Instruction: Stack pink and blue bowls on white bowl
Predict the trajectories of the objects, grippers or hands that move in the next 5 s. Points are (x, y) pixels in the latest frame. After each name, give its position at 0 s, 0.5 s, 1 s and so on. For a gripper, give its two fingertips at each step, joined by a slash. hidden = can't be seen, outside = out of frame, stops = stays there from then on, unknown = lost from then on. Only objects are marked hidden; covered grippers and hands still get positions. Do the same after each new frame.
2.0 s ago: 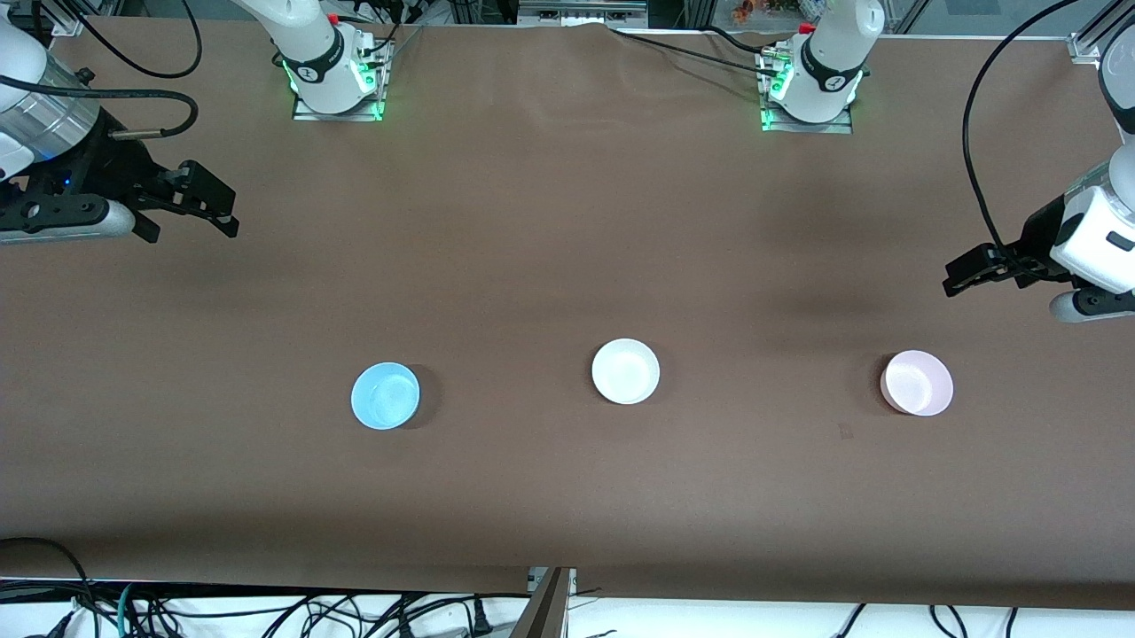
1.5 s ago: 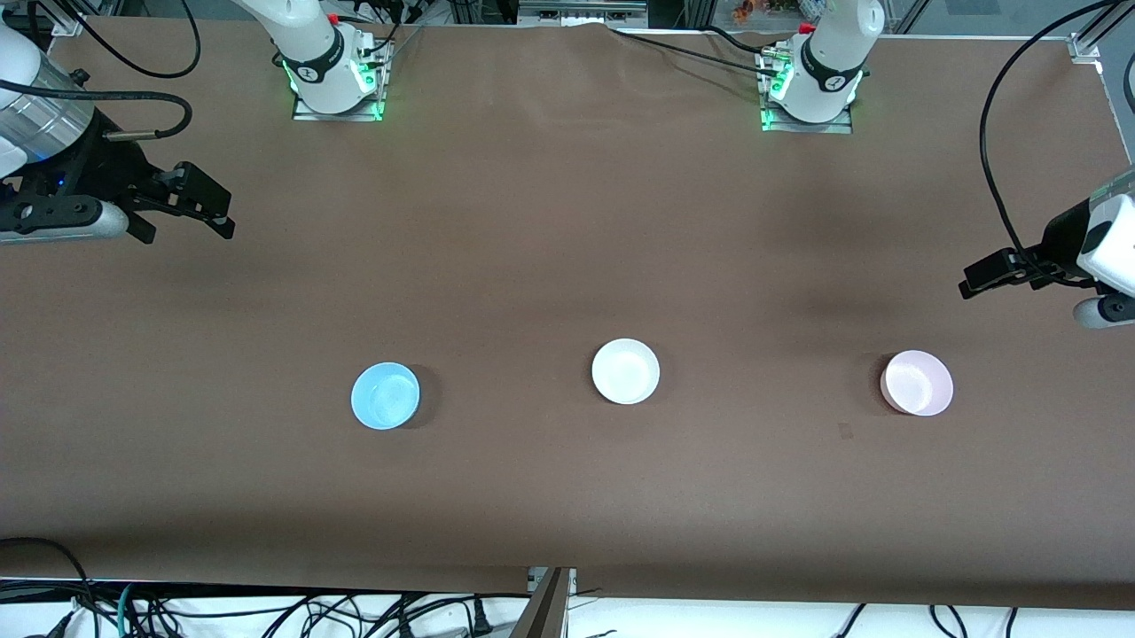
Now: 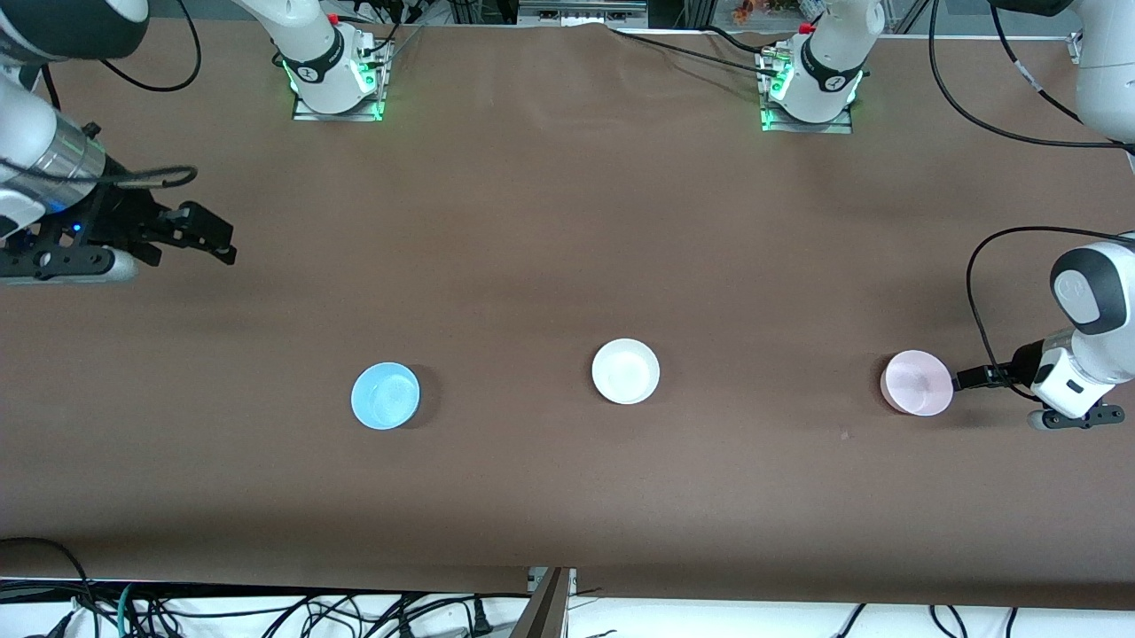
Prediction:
pink bowl: (917, 383) (917, 383) (917, 383) (917, 383) (922, 386) (907, 384) (844, 369) (712, 348) (618, 353) (614, 376) (618, 376)
robot's left gripper: (956, 385)/(1001, 381) (950, 387)/(991, 380) (939, 386)/(977, 376) (934, 386)/(967, 376) (945, 382)/(950, 381) (942, 379)/(944, 379) (878, 353)/(879, 352) (728, 322)/(729, 321) (639, 339)/(641, 338) (647, 366)/(648, 366) (651, 369)/(653, 368)
robot's right gripper: (161, 260)/(229, 260) (157, 264)/(225, 263) (168, 264)/(236, 263) (193, 288)/(259, 286) (207, 294)/(273, 291) (218, 301)/(283, 298) (237, 307)/(299, 303) (301, 343)/(355, 341) (316, 380)/(363, 376) (329, 396)/(363, 393) (345, 397)/(364, 396)

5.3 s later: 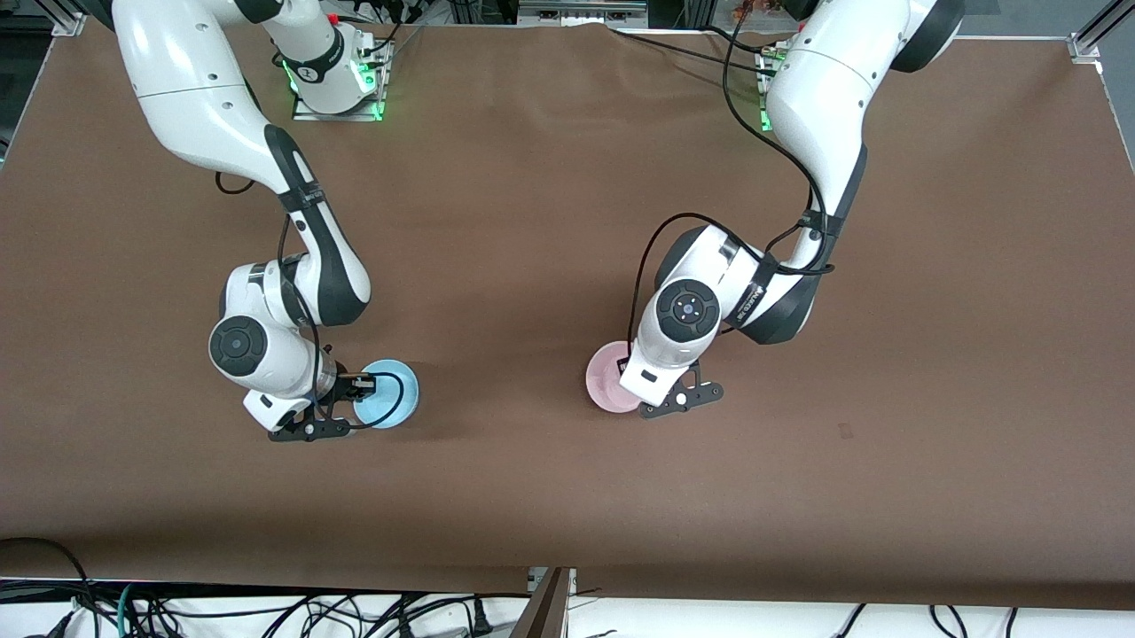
blue bowl: (385, 393) (403, 387) (449, 380) (505, 375) (587, 377) (633, 368) (626, 374) stops
robot's left gripper: (649, 368)/(651, 367) (637, 372)/(666, 364) (663, 381)/(707, 370) (843, 347)/(901, 339) (969, 334)/(1027, 331) (960, 329)/(1018, 325) (935, 316)/(993, 313) stops
robot's right gripper: (354, 398)/(358, 397) (365, 390)/(366, 390) (407, 374)/(408, 374) (471, 368)/(472, 368) (568, 362)/(569, 363) (604, 359)/(605, 359) (598, 364)/(599, 364) stops

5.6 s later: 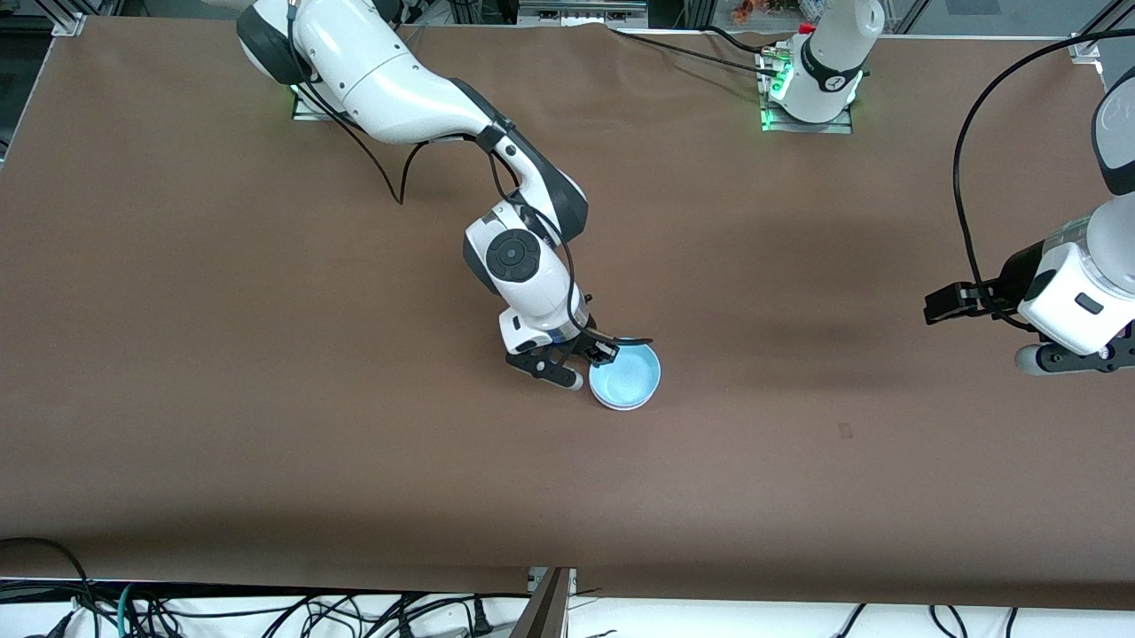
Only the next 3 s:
robot's right gripper: (595, 363)/(596, 364) (595, 363)/(596, 364) (595, 363)/(596, 364) (594, 363)/(598, 364) (570, 357)/(602, 368) (487, 364)/(536, 383) (363, 319)/(422, 331)

